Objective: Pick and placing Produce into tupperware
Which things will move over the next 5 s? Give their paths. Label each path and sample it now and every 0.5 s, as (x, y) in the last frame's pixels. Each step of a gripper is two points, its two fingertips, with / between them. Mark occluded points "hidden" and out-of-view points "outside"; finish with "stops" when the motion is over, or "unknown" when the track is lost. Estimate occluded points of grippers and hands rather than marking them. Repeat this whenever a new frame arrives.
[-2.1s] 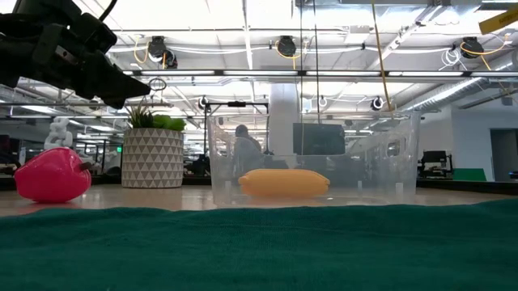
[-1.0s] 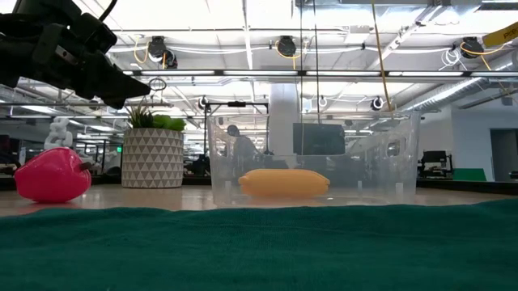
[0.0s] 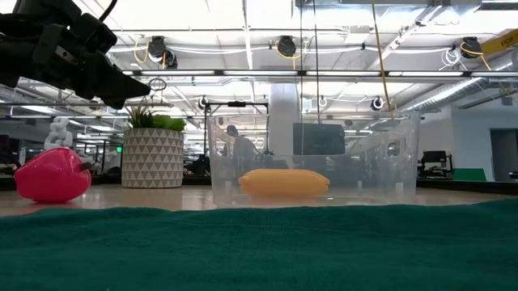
purple toy grapes: hidden hidden hidden hidden hidden hidden (496, 10) (481, 8) hidden hidden hidden
robot's right gripper: outside outside outside outside outside outside outside/(476, 48) (503, 13)/(454, 49) outside outside/(425, 15) (426, 40)/(403, 59)

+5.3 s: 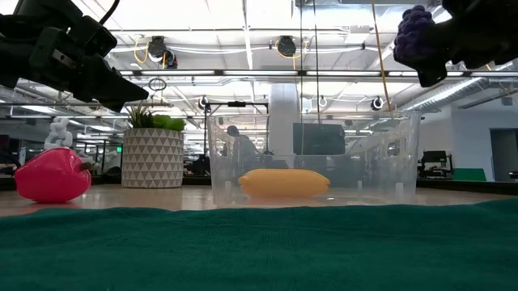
purple toy grapes: (417, 37) (410, 29) (403, 21) (392, 19) (382, 20) (373, 21) (364, 16) (353, 22) (346, 31) (342, 49) (327, 67)
robot's right gripper: (417, 49)/(397, 67) (417, 50)/(397, 67) (404, 29)/(385, 47) (387, 30)/(369, 49) (378, 28)/(362, 49) (371, 38)/(357, 60) (365, 35)/(353, 55) (357, 40)/(346, 60) (350, 49)/(341, 68) (346, 65)/(338, 83) (333, 86)/(326, 102)

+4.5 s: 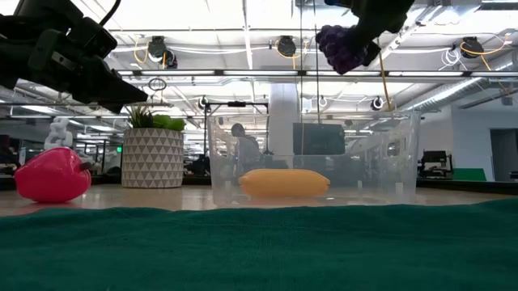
purple toy grapes: (342, 49) (327, 67) (323, 96) (325, 99) (325, 101) (329, 124) (338, 136) (341, 141) (340, 142) (342, 152) (331, 154)
robot's right gripper: (346, 65)/(338, 83) (333, 86)/(326, 102) (331, 124)/(325, 137) (334, 130)/(327, 142) (332, 131)/(326, 143) (338, 154)/(332, 159) (342, 163)/(337, 168) (355, 173)/(345, 177) (356, 171)/(338, 174) (357, 188)/(337, 186) (341, 183)/(328, 184)

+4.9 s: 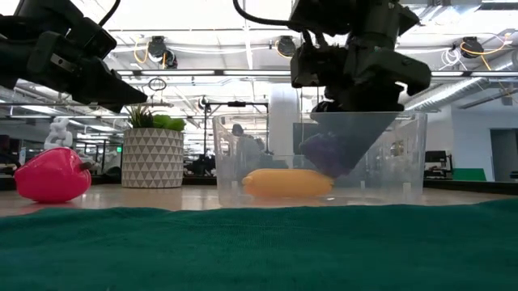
purple toy grapes: (329, 154) (338, 155) (344, 157) (347, 160) (348, 175) (345, 175) (331, 175) stops
robot's right gripper: (340, 183)/(327, 184) (350, 184)/(338, 187) (357, 186)/(344, 189) (359, 192)/(340, 192) (363, 207)/(342, 206) (366, 206)/(344, 207) (366, 206)/(342, 207) (350, 186)/(328, 188) (353, 179)/(333, 179) (350, 165)/(331, 165) (349, 161)/(336, 163)

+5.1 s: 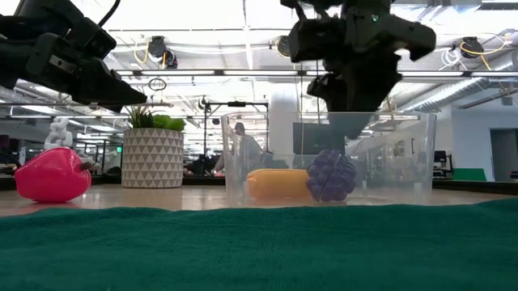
robot's right gripper: (346, 155)/(335, 157) (340, 143)/(334, 145) (340, 142)/(340, 142) (327, 103)/(327, 103) (321, 79)/(321, 79) (308, 72)/(308, 72) (302, 23)/(302, 23) (315, 35)/(315, 35) (337, 37)/(337, 37) (349, 21)/(349, 21) (357, 48)/(357, 48)

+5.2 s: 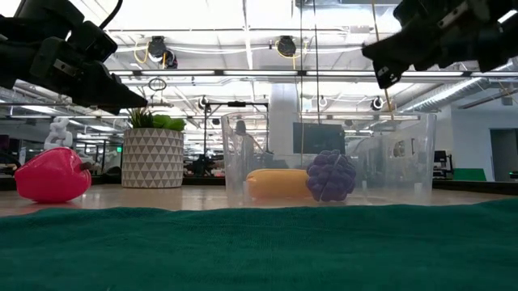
robot's left gripper: (148, 103)/(147, 102) (148, 103)/(147, 102) (148, 103)/(147, 102) (148, 103)/(147, 102) (147, 104)/(146, 104) (147, 104)/(146, 104) (148, 104)/(146, 104) (148, 104)/(146, 104) (145, 91)/(143, 90) (143, 72)/(141, 71) (143, 55)/(141, 54)
robot's right gripper: (363, 61)/(363, 61) (363, 65)/(363, 65) (380, 46)/(380, 46) (375, 63)/(375, 63) (373, 82)/(373, 82) (382, 74)/(382, 74) (384, 77)/(384, 77) (384, 79)/(384, 79) (384, 81)/(384, 81) (384, 85)/(384, 85) (384, 88)/(384, 88)

